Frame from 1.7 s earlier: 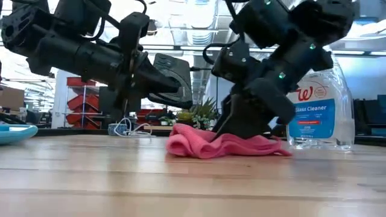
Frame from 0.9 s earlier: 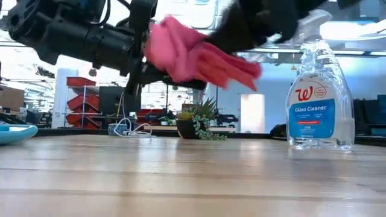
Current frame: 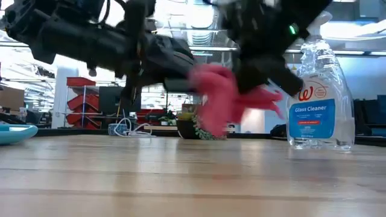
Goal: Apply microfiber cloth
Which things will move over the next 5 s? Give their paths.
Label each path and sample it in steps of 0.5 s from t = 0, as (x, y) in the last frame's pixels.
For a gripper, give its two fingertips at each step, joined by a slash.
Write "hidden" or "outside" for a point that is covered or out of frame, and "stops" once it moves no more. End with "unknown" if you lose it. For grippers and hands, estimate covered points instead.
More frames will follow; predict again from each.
pink microfiber cloth: (229, 98) (226, 83) (222, 68) (218, 53) (214, 43) (216, 63) (215, 61) (223, 64) (241, 73) (270, 84) (223, 66)
black smartphone: (180, 66) (185, 68) (191, 70) (196, 72) (194, 76) (194, 79) (196, 75) (199, 71) (202, 66) (202, 59) (200, 50)
left gripper: (193, 70)/(189, 64) (196, 73)/(193, 67) (199, 76)/(196, 70) (202, 78)/(199, 72) (200, 82)/(197, 76) (200, 86)/(198, 79) (202, 82)/(200, 75) (206, 78)/(204, 71) (210, 74)/(207, 67) (211, 67)/(207, 61) (208, 58)/(205, 52)
right gripper: (236, 93)/(241, 96) (228, 78)/(233, 81) (220, 62)/(224, 66) (211, 47)/(215, 50) (208, 34)/(212, 37) (210, 55)/(214, 59) (207, 52)/(212, 56) (219, 56)/(223, 59) (239, 65)/(244, 69) (260, 75)/(265, 78) (215, 56)/(220, 59)

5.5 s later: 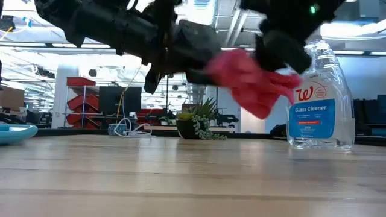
pink microfiber cloth: (253, 81) (273, 118) (260, 125) (246, 133) (241, 137) (240, 139) (304, 110) (284, 116) (243, 136) stops
black smartphone: (200, 54) (189, 68) (177, 61) (165, 55) (160, 53) stops
left gripper: (210, 63)/(206, 57) (196, 82)/(193, 75) (186, 76)/(182, 70) (176, 70)/(172, 65) (172, 68)/(168, 63) stops
right gripper: (252, 71)/(257, 74) (261, 111)/(265, 113) (258, 106)/(272, 110) (254, 101)/(279, 106) (249, 125)/(272, 135) (248, 145)/(260, 154) (300, 75)/(308, 80) (269, 80)/(275, 83) (221, 91)/(226, 95) (222, 109)/(228, 113) (231, 127)/(237, 131)

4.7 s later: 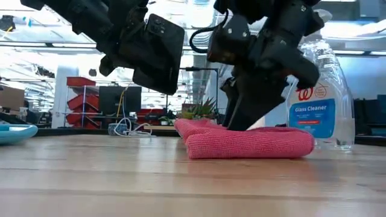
pink microfiber cloth: (242, 140) (244, 138) (246, 136) (247, 134) (245, 139) (236, 141) (225, 69) (205, 22) (202, 25) (207, 23) (213, 18)
black smartphone: (159, 54) (158, 54) (158, 54) (157, 54) (157, 54) (155, 56) (166, 40) (174, 30) (172, 29) (172, 26) (174, 24)
left gripper: (170, 69)/(166, 64) (170, 69)/(165, 64) (169, 69)/(165, 64) (169, 69)/(165, 64) (168, 70)/(164, 65) (166, 72)/(163, 68) (176, 51)/(173, 45) (183, 39)/(181, 32) (182, 38)/(180, 30) (182, 35)/(180, 27) (184, 33)/(182, 25)
right gripper: (223, 131)/(230, 135) (236, 125)/(242, 128) (248, 118)/(254, 121) (261, 111)/(265, 113) (231, 128)/(241, 133) (219, 137)/(225, 142) (212, 59)/(217, 62) (192, 4)/(198, 7) (188, 4)/(194, 7) (193, 1)/(200, 4) (201, 1)/(207, 2)

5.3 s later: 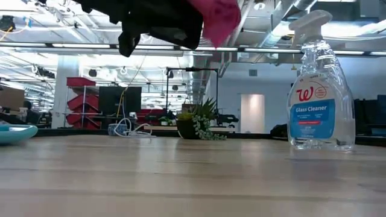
pink microfiber cloth: (216, 14) (209, 19) (202, 23) (201, 11) (201, 37) (221, 65) (203, 52) (196, 40) (224, 35) (219, 9) (201, 10)
black smartphone: (175, 23) (173, 25) (171, 27) (172, 24) (172, 26) (172, 19) (169, 15) (170, 15) (173, 12) (173, 15) (171, 19)
left gripper: (186, 32)/(183, 24) (183, 34)/(182, 26) (181, 36)/(180, 28) (182, 33)/(181, 25) (181, 35)/(180, 27) (182, 25)/(180, 18) (179, 21)/(177, 14) (180, 20)/(179, 13) (182, 18)/(181, 10) (182, 20)/(180, 12) (180, 25)/(179, 17)
right gripper: (205, 0)/(211, 0) (198, 0)/(204, 2) (191, 0)/(197, 3) outside (195, 25)/(200, 27) (211, 50)/(215, 54) (200, 21)/(205, 26) (196, 17)/(202, 21) (223, 31)/(227, 35) outside outside

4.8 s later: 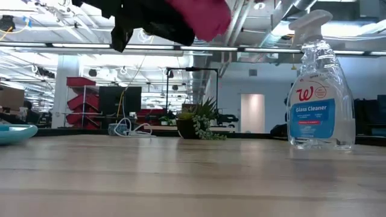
pink microfiber cloth: (202, 12) (199, 6) (199, 4) (204, 4) (232, 27) (297, 82) (362, 137) (353, 134) stops
black smartphone: (170, 20) (171, 17) (173, 13) (173, 16) (173, 17) (173, 16) (173, 14) (167, 8) (158, 2) (152, 1) hidden
left gripper: (180, 27)/(179, 19) (180, 24)/(179, 16) (182, 20)/(180, 12) (182, 24)/(181, 15) (182, 25)/(180, 16) (181, 21)/(178, 14) (180, 17)/(177, 11) (175, 11)/(171, 5) (166, 2)/(162, 0) (164, 3)/(158, 0) (168, 7)/(161, 0)
right gripper: outside outside outside outside outside outside (380, 125)/(385, 129) (375, 112)/(385, 115) outside outside outside

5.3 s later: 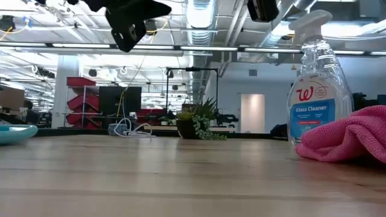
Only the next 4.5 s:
black smartphone: hidden (189, 23) (213, 53) (222, 76) (222, 85) (197, 103) (167, 118) (146, 130) (146, 141) (153, 146)
left gripper: (171, 9)/(163, 0) (177, 12)/(169, 0) (199, 23)/(190, 19) (229, 61)/(216, 61) (228, 81)/(218, 77) (198, 101)/(192, 97) (171, 115)/(166, 110) (151, 126)/(151, 119) (113, 138)/(120, 125) (111, 143)/(117, 130)
right gripper: outside outside (232, 47)/(238, 52) (240, 65)/(246, 70) (242, 73)/(249, 77) (255, 78)/(266, 78) (286, 70)/(303, 68) (313, 60)/(335, 56) (290, 59)/(312, 54) (233, 113)/(245, 112)

